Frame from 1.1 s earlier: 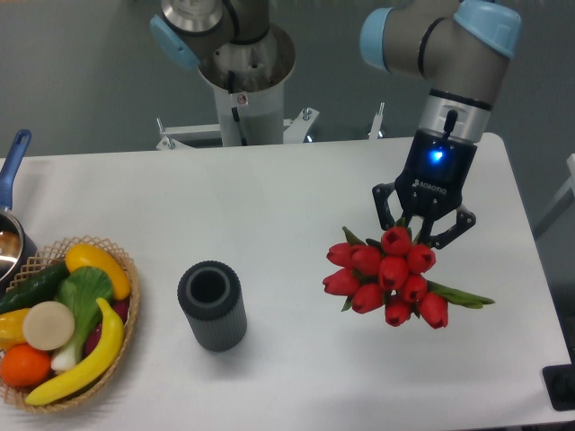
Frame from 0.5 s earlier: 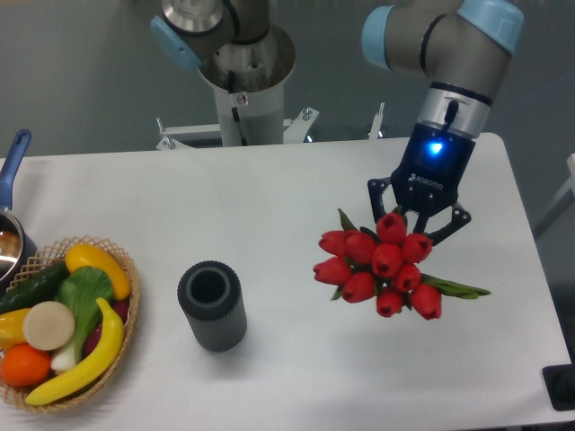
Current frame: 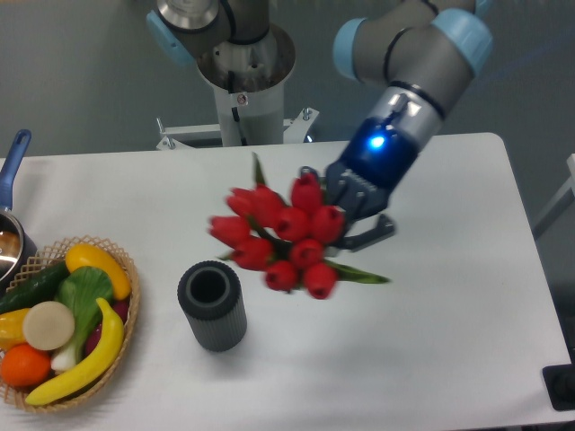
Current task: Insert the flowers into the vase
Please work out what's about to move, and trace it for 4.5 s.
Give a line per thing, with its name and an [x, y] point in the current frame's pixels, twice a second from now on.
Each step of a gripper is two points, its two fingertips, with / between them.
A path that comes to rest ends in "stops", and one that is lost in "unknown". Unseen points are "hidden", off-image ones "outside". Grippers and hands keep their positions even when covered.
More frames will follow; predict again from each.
red tulip bouquet: [286, 235] [174, 218] [133, 220] [141, 238] [159, 254] [182, 268] [199, 276] [203, 275] stops
dark grey ribbed vase: [213, 306] [213, 306] [213, 306] [213, 306] [213, 306] [213, 306] [213, 306] [219, 306] [225, 305] [225, 305]
gripper: [320, 267]/[303, 256] [187, 263]/[176, 248] [147, 255]/[138, 240] [159, 270]/[149, 255] [177, 280]/[166, 264] [198, 295]/[185, 275] [213, 305]/[184, 262] [227, 310]/[192, 262] [231, 301]/[195, 255] [239, 295]/[202, 252]

